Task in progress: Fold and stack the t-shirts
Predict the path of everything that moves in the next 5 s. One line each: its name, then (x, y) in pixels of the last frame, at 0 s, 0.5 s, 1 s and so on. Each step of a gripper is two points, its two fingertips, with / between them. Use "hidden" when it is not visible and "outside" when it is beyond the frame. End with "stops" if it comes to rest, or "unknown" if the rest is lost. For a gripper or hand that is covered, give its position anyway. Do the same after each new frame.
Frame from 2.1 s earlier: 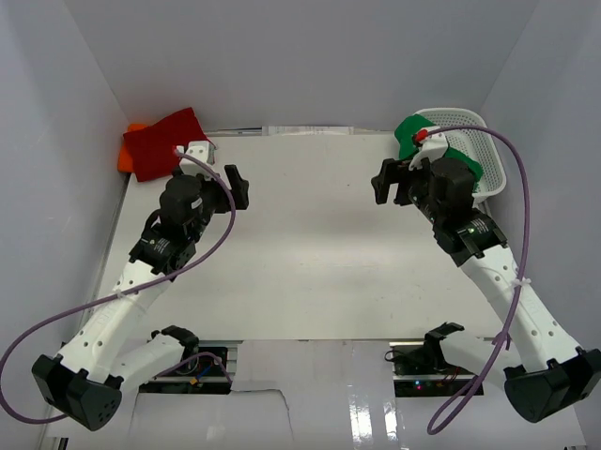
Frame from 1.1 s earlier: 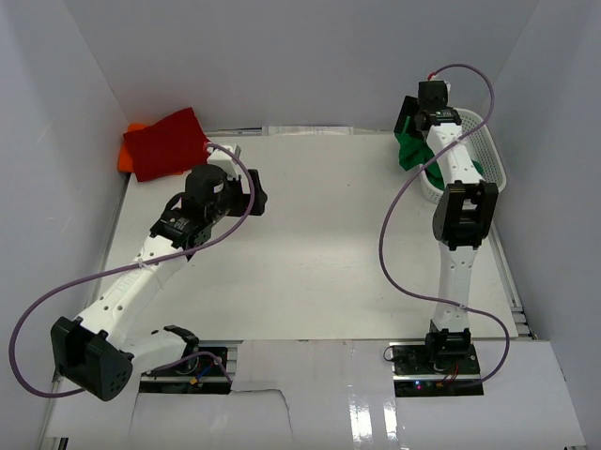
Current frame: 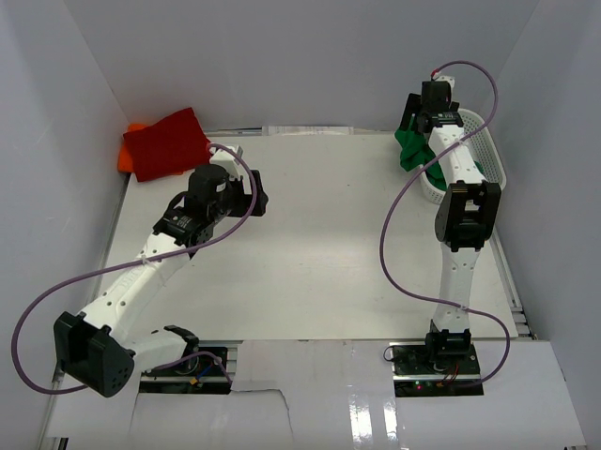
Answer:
green t-shirt: (438, 157) (438, 157) (438, 157) (437, 156) (430, 147) (356, 157) (312, 233) stops
robot's left gripper: (234, 195)/(266, 197) (235, 197)/(267, 198) (235, 197)/(267, 198) (234, 197)/(266, 198) (234, 198)/(266, 199) (233, 197)/(265, 199) (223, 198)/(257, 196) (234, 223)/(262, 215) (232, 208)/(261, 199) stops
robot's right gripper: (410, 124)/(438, 130) (413, 128)/(437, 134) (413, 130)/(432, 135) (416, 140)/(420, 141) (413, 122)/(414, 122) (340, 116)/(341, 116) (308, 230)/(335, 221) (324, 258)/(343, 251) (325, 248)/(341, 243) (327, 241)/(339, 238) (326, 237)/(327, 237)

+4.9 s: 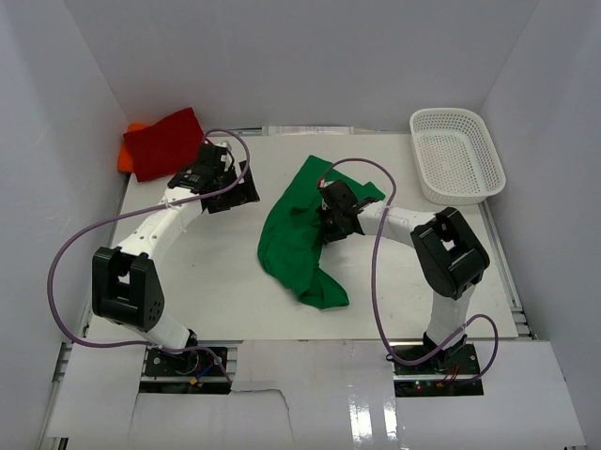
green t-shirt: (309, 232) (311, 229) (325, 236) (327, 244) (327, 244) (327, 244) (327, 244) (327, 244) (327, 244) (327, 244) (320, 236)
robot's left gripper: (229, 207)/(258, 198) (228, 199)/(256, 190) (289, 152)/(313, 146) (320, 186)/(343, 186) (319, 176)/(339, 181) (321, 179)/(335, 183) (321, 179)/(330, 181) (324, 179)/(327, 180) (323, 179)/(329, 180) (325, 181)/(329, 182) (323, 171)/(323, 171)
robot's right gripper: (325, 239)/(326, 239) (328, 199)/(329, 198) (363, 310)/(364, 310) (360, 317)/(361, 317) (357, 315)/(357, 315) stops

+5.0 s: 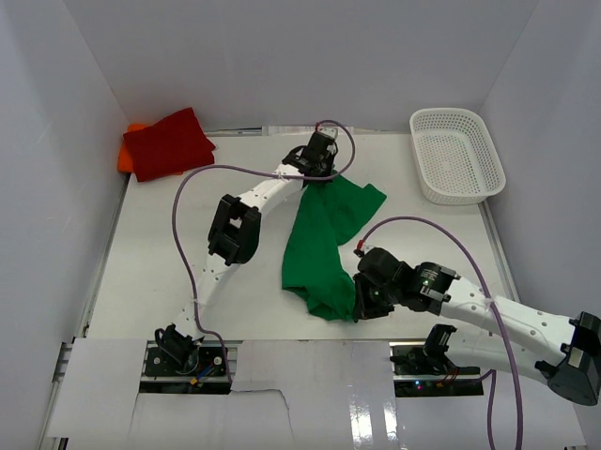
green t-shirt: (326, 242) (255, 170) (252, 174) (298, 219) (298, 270) (292, 269) (294, 262) stops
robot's left gripper: (325, 175)/(325, 175) (150, 106)/(150, 106) (173, 160)/(173, 160) (163, 155)/(163, 155) (180, 207)/(180, 207) (202, 200)/(202, 200) (207, 161)/(224, 141) (208, 190)/(225, 171) (213, 205)/(226, 187) (216, 208)/(226, 195) (222, 205)/(223, 203)
robot's right gripper: (353, 315)/(354, 315) (349, 204)/(350, 204) (383, 191)/(384, 191) (430, 165)/(431, 165) (395, 199)/(396, 199) (393, 190)/(393, 190) (387, 189)/(387, 189) (384, 196)/(385, 196) (380, 201)/(381, 201) stops

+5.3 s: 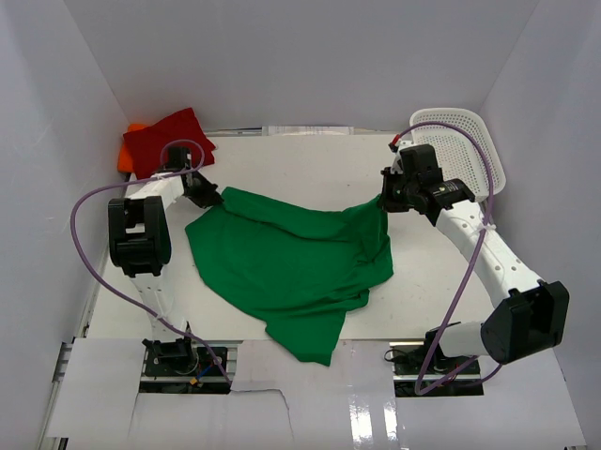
green t-shirt: (295, 263) (286, 220) (298, 245) (288, 264) (284, 268) stops
robot's left gripper: (223, 200)/(223, 200) (202, 129)/(202, 129) (174, 169)/(174, 169) (211, 276)/(213, 273) (186, 261)/(206, 238) (198, 265)/(222, 249) (194, 277)/(217, 260) (198, 280)/(215, 266) (195, 278)/(209, 265) (199, 279)/(208, 271) (204, 277)/(205, 276)
robot's right gripper: (380, 203)/(380, 203) (382, 173)/(383, 173) (389, 168)/(389, 168) (377, 288)/(377, 288) (372, 273)/(372, 273) (367, 262)/(368, 262) (359, 258)/(360, 258) stops

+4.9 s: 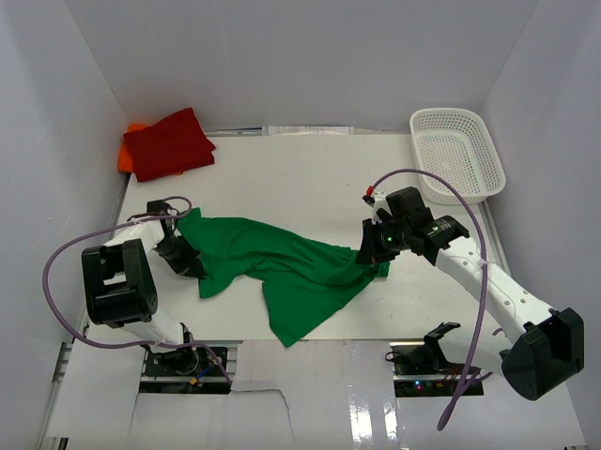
green t-shirt: (285, 269) (285, 267) (290, 260) (277, 212) (282, 189) (293, 252) (285, 190) (293, 117) (305, 237) (311, 266) (313, 266)
robot's left gripper: (204, 277)/(205, 276) (200, 260)/(202, 259) (193, 239)/(194, 238) (143, 106)/(145, 105) (115, 158)/(117, 157) (91, 151)/(93, 149) (161, 117)/(162, 115) (168, 133)/(169, 131) (201, 268)/(202, 267) (201, 286)/(202, 285) (196, 270)/(197, 269)
robot's right gripper: (357, 260)/(358, 259) (356, 259)/(357, 258) (360, 248)/(361, 248) (375, 113)/(376, 113) (413, 142)/(414, 141) (442, 115)/(443, 114) (391, 63)/(392, 63) (389, 130)/(390, 130) (373, 270)/(374, 270) (382, 310)/(383, 310) (395, 298)/(396, 299)

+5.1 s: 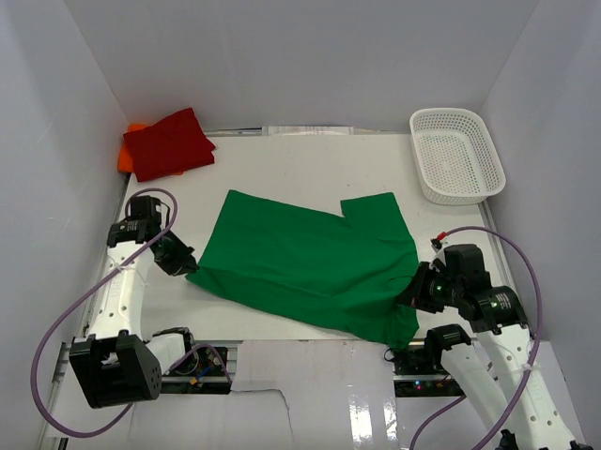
robot's left gripper: (196, 269)/(197, 267) (197, 259)/(198, 257) (199, 246)/(200, 245) (197, 247)/(219, 228) (198, 207)/(223, 190) (219, 192)/(242, 177) (221, 183)/(244, 168) (222, 179)/(245, 165) (230, 181)/(252, 170) (228, 188)/(248, 179) (227, 191)/(243, 185)
robot's right gripper: (397, 298)/(398, 298) (405, 292)/(406, 293) (407, 286)/(407, 287) (407, 281)/(420, 285) (392, 268)/(419, 274) (375, 215)/(395, 219) (374, 195)/(394, 199) (382, 192)/(399, 195) (386, 191)/(394, 192) stops

